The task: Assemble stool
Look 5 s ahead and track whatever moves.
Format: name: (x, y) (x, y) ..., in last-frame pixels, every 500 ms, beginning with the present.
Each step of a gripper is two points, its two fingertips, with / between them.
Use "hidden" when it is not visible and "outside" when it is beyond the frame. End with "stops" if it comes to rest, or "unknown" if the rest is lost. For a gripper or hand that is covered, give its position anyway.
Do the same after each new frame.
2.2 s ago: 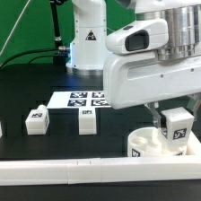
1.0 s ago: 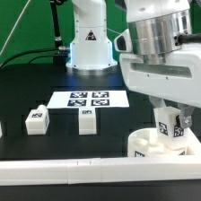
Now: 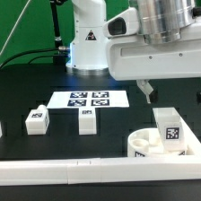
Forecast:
white stool leg: (170, 131) (170, 131) (170, 131) (170, 130) (169, 129) (169, 129) (170, 128) (175, 126) (179, 127) (181, 130) (182, 130)
gripper: (157, 103)/(198, 103) (156, 107)/(197, 100) (164, 108)/(194, 98) (170, 117)/(179, 103) (176, 134)/(176, 117) (173, 129)/(179, 121) (165, 128)/(183, 123) (166, 126)/(188, 125) (169, 119)/(187, 124) (178, 123)/(185, 130) (175, 118)/(193, 129)

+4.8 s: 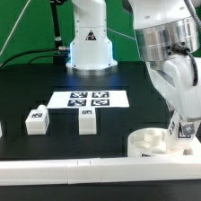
white stool leg: (182, 130) (182, 130) (182, 130) (182, 130) (182, 130) (181, 130) (180, 132) (172, 134) (163, 136) stops
gripper: (178, 122)/(186, 131) (176, 106)/outside (174, 109)/outside (175, 117)/outside (177, 123)/(190, 110) (179, 130)/(178, 119) (176, 128)/(180, 121) (164, 130)/(181, 126) (152, 131)/(173, 129) (142, 130)/(181, 128) (123, 105)/(167, 100)

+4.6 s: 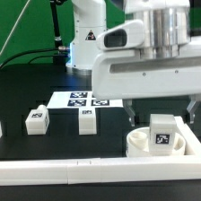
white stool leg: (162, 136) (162, 136) (162, 136) (163, 136) (163, 135) (151, 135) (146, 134) (144, 134) stops
gripper: (140, 124)/(182, 121) (123, 105)/(167, 100) (137, 116)/(180, 112) (145, 131)/(187, 127) (152, 130)/(175, 129) (142, 130)/(162, 133) (136, 127)/(152, 132) (122, 107)/(155, 110) (117, 105)/(150, 108) (84, 108)/(121, 108) (78, 112)/(119, 107)

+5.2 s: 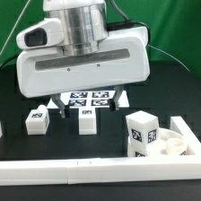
white stool leg: (87, 119) (87, 119) (87, 119) (87, 119) (87, 119) (88, 119) (89, 119) (95, 98) (107, 82) (140, 75) (159, 78)
gripper: (71, 116)/(110, 110) (73, 115)/(110, 109) (70, 109)/(104, 104) (68, 116)/(100, 113) (67, 118)/(99, 115) (73, 120)/(104, 116) (81, 119)/(96, 117) (81, 107)/(97, 105) (88, 86)/(106, 84) (143, 56)/(164, 54) (151, 62)/(173, 59)

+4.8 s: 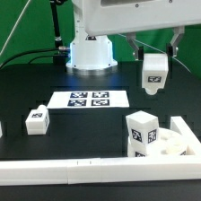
white stool leg: (144, 133) (144, 133) (144, 133) (144, 133) (144, 133) (144, 134) (146, 134) (146, 134) (141, 133) (138, 133) (138, 133)
white stool leg: (155, 73) (167, 84) (179, 95) (180, 106) (180, 114) (181, 119) (182, 123) (181, 124) (179, 126) stops
gripper: (144, 59)/(166, 57) (162, 71)/(185, 68) (165, 78)/(187, 75) (169, 92)/(189, 90) (172, 96)/(193, 94) (170, 100)/(191, 98) (172, 106)/(193, 104) (171, 106)/(191, 104) (165, 108)/(186, 107) (167, 109)/(188, 107) (158, 110)/(198, 106)

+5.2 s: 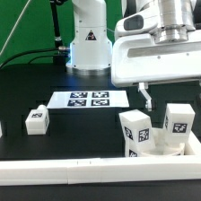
white stool leg: (178, 127) (178, 127) (178, 127) (178, 127) (178, 127) (177, 127) (173, 126) (172, 125) (173, 125) (174, 124) (174, 124)
gripper: (158, 110)/(198, 106) (160, 102)/outside (153, 107)/(195, 105) (152, 108)/(193, 107) (158, 114)/(199, 114) (167, 114)/(188, 114) (168, 113)/(187, 118) (177, 113)/(187, 120) (183, 113)/(183, 122) (189, 114)/(186, 124) (182, 93)/outside

